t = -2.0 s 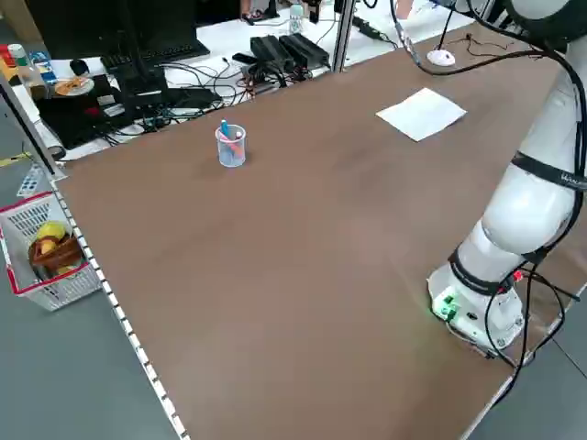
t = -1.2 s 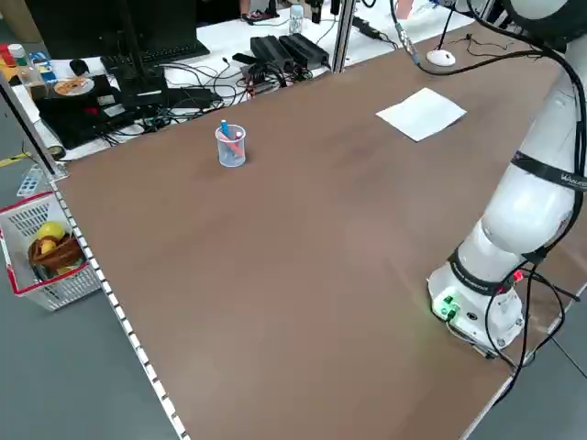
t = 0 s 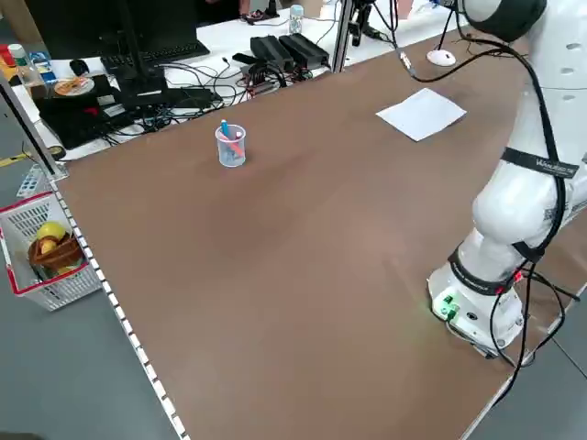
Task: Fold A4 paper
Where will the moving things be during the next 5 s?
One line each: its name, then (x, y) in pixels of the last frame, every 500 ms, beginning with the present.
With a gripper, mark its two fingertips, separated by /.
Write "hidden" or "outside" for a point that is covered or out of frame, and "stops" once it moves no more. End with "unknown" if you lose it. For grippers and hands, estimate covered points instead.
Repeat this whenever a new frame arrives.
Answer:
left gripper: (355, 46)/(358, 45) (367, 65)/(369, 64) (376, 82)/(379, 81) (379, 93)/(382, 93) (381, 105)/(385, 104) (381, 111)/(384, 110) (380, 115)/(383, 114) stops
right gripper: outside outside outside outside (463, 83)/(460, 72) (460, 89)/(456, 79) (455, 96)/(450, 86) (451, 100)/(449, 91) (448, 102)/(447, 95) stops

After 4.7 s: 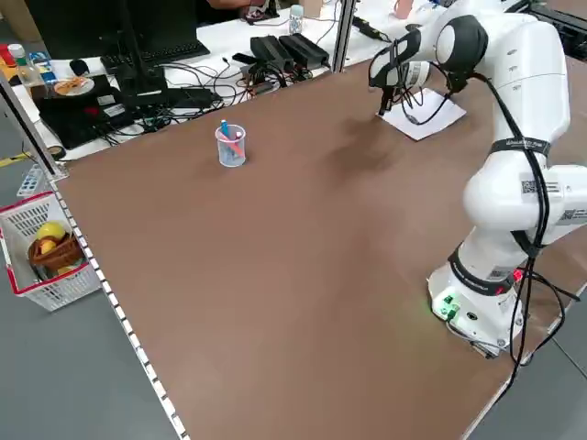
right gripper: (446, 99)/(446, 96) (446, 99)/(446, 96) (446, 98)/(446, 95) (447, 96)/(447, 93) (448, 94)/(448, 91) (448, 92)/(448, 89) (449, 90)/(448, 87) (449, 87)/(448, 84) (446, 86)/(445, 83) (444, 84)/(443, 81) (440, 85)/(439, 82)

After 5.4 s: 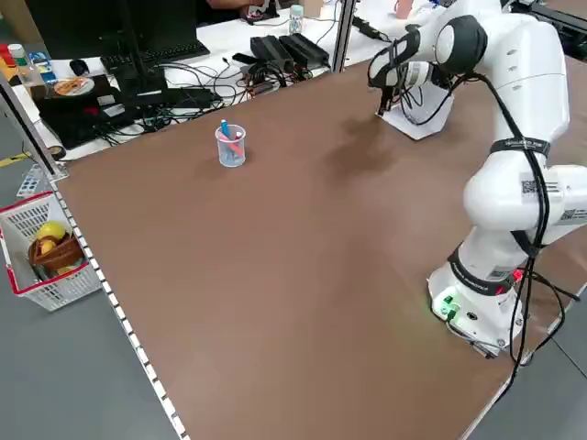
white A4 paper: (417, 110) (415, 113) (412, 116) (410, 118) stops
left gripper: (379, 115)/(382, 114) (378, 115)/(382, 113) (377, 115)/(381, 113) (376, 113)/(379, 112) (368, 108)/(372, 106) (361, 102)/(364, 101) (353, 96)/(356, 95) (341, 87)/(345, 86) (330, 78)/(333, 77) (321, 72)/(324, 71) (316, 71)/(319, 69)
right gripper: (437, 86)/(436, 83) (433, 93)/(431, 91) (429, 100)/(427, 98) (425, 106)/(423, 104) (424, 111)/(422, 109) (423, 115)/(420, 113) (422, 119)/(419, 117) (423, 121)/(420, 119) (424, 123)/(421, 121) (427, 124)/(424, 122) (432, 125)/(430, 123)

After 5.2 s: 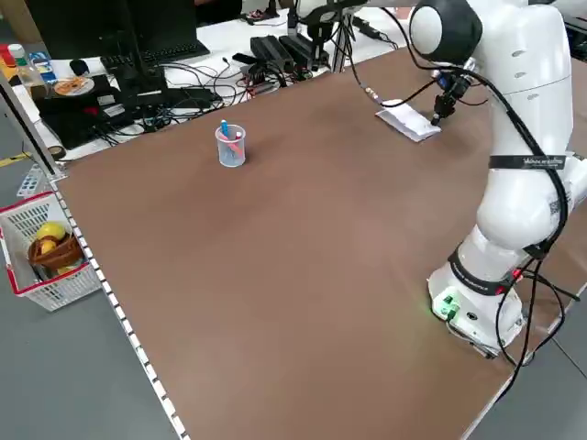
left gripper: (314, 71)/(317, 69) (301, 68)/(305, 66) (296, 58)/(307, 54) (295, 47)/(312, 41) (293, 37)/(317, 27) (302, 40)/(326, 29) (312, 42)/(334, 31) (311, 40)/(333, 28) (307, 36)/(330, 23) (303, 32)/(327, 19) (303, 29)/(329, 17)
right gripper: (435, 126)/(432, 124) (436, 124)/(433, 122) (433, 123)/(430, 121) (429, 122)/(426, 120) (425, 121)/(422, 119) (420, 118)/(418, 116) (416, 115)/(414, 113) (412, 111)/(410, 109) (408, 107)/(406, 105) (404, 103)/(402, 101) (420, 89)/(418, 87)

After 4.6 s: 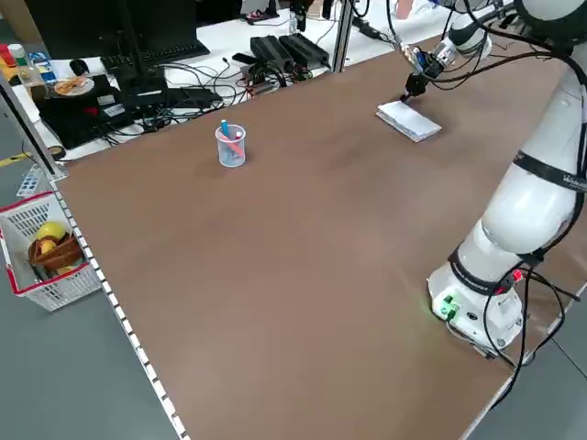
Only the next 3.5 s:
right gripper: (404, 102)/(401, 100) (424, 86)/(422, 84) (441, 73)/(438, 71) outside outside outside outside outside

